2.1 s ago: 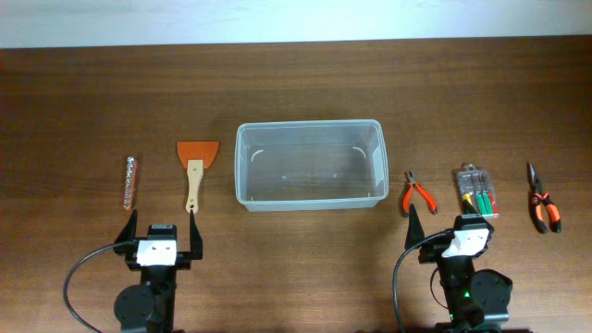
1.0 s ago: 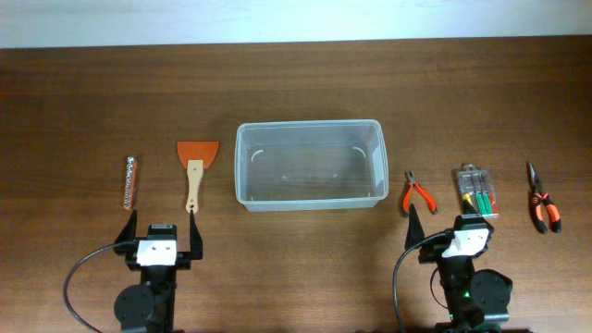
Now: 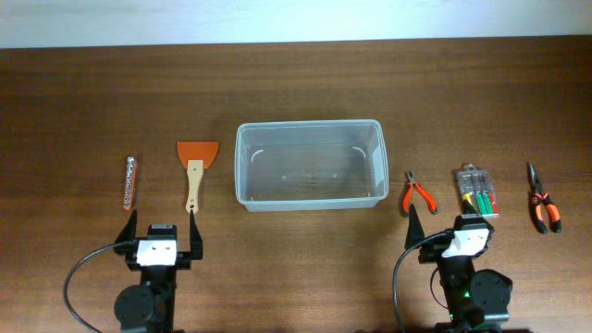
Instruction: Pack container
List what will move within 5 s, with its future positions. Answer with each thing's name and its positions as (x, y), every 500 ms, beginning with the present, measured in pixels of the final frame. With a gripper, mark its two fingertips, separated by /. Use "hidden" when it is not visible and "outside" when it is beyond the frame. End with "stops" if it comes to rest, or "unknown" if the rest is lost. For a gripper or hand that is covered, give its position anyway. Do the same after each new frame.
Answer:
robot's right gripper: (413, 206)/(462, 202) (416, 205)/(465, 201) (441, 206)/(497, 206) (460, 168)/(518, 156) (483, 163)/(534, 160) (534, 168)/(587, 177) (533, 175)/(584, 187) (546, 172)/outside (554, 182)/outside (573, 196)/outside (559, 207)/outside

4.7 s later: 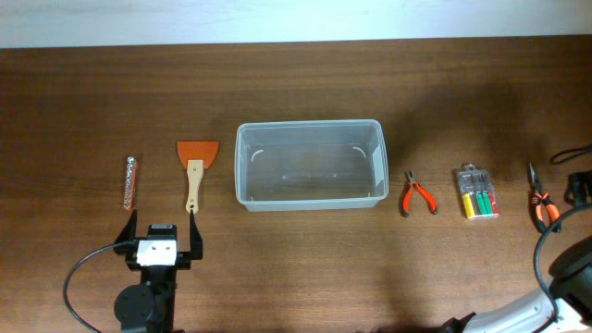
robot's right gripper: (568, 199)/outside (556, 208)/outside (556, 215)/outside (552, 217)/outside (549, 213)/(590, 204) (547, 215)/(588, 207) (542, 212)/(581, 203) (548, 209)/(575, 202) (549, 206)/(570, 201) (543, 204)/(566, 199) (544, 203)/(561, 200)

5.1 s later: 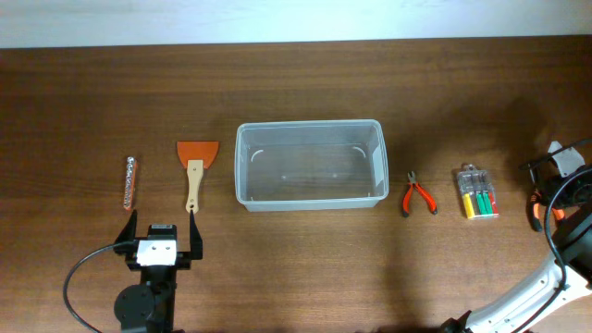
orange and black long-nose pliers: (544, 199) (544, 198) (546, 191) (545, 172) (506, 132) (416, 114) (361, 129) (340, 150) (323, 169) (324, 175) (324, 175)
robot's right gripper: (545, 203)/(559, 200) (547, 202)/(556, 200) (552, 199)/(553, 199) (554, 187)/(555, 187) (516, 121)/(517, 121) (408, 105)/(408, 105) (338, 125)/(338, 125) (322, 151)/(322, 150) (322, 164)/(322, 164) (321, 171)/(322, 169) (319, 176)/(324, 164)

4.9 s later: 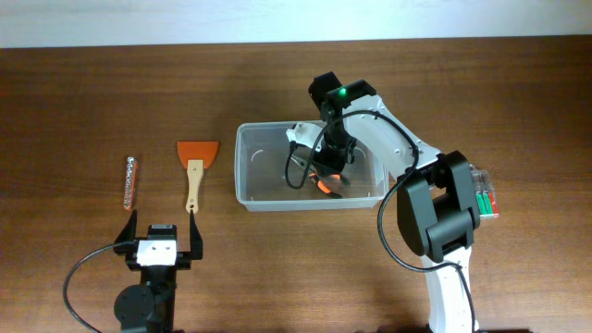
robot's right gripper: (320, 174)/(323, 166) (318, 181)/(328, 155) (346, 133)/(366, 90) (505, 108)/(568, 84) (513, 164)/(561, 155) (493, 173)/(533, 168) (479, 173)/(519, 168) (460, 186)/(498, 182) (463, 190)/(504, 188) (458, 202)/(500, 201) (467, 194)/(509, 192)

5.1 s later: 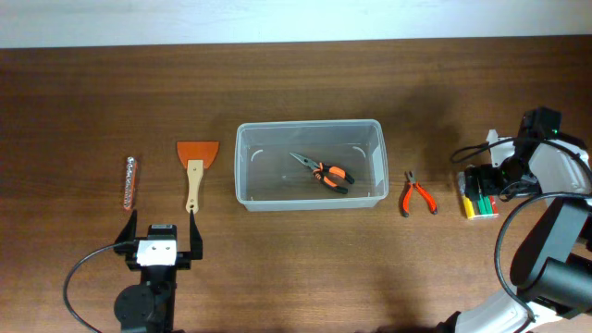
clear case of coloured screwdrivers: (477, 193) (477, 193) (477, 193) (477, 193) (477, 193) (477, 193) (479, 193) (481, 192) (485, 188) (495, 170) (467, 115)
robot's right gripper: (467, 194)/(509, 191) (465, 197)/(506, 194) (465, 197)/(506, 194) (464, 197)/(505, 193) (462, 198)/(501, 194) (459, 199)/(498, 196) (462, 199)/(495, 195) (466, 198)/(491, 195) (468, 196)/(492, 194) (481, 173)/(504, 170) (445, 116)/(468, 107)

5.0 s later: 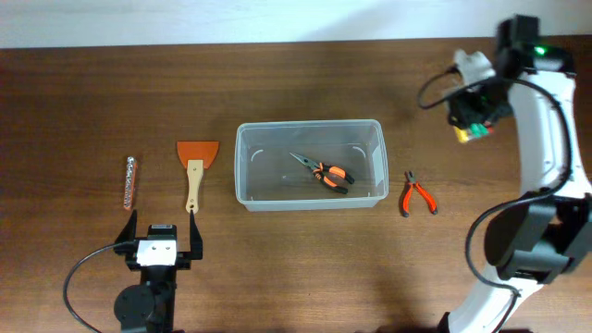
clear case of coloured screwdrivers: (467, 115) (379, 117) (330, 143) (322, 162) (326, 172) (330, 173) stops
robot's right gripper: (445, 116)/(468, 107) (363, 127)/(379, 110) (320, 154)/(330, 134) (319, 171)/(327, 152) (320, 182)/(329, 164) (328, 184)/(338, 166) (323, 187)/(342, 157) (334, 118)/(363, 81) (450, 84)/(504, 70) (452, 140)/(501, 134) (451, 166)/(494, 160)

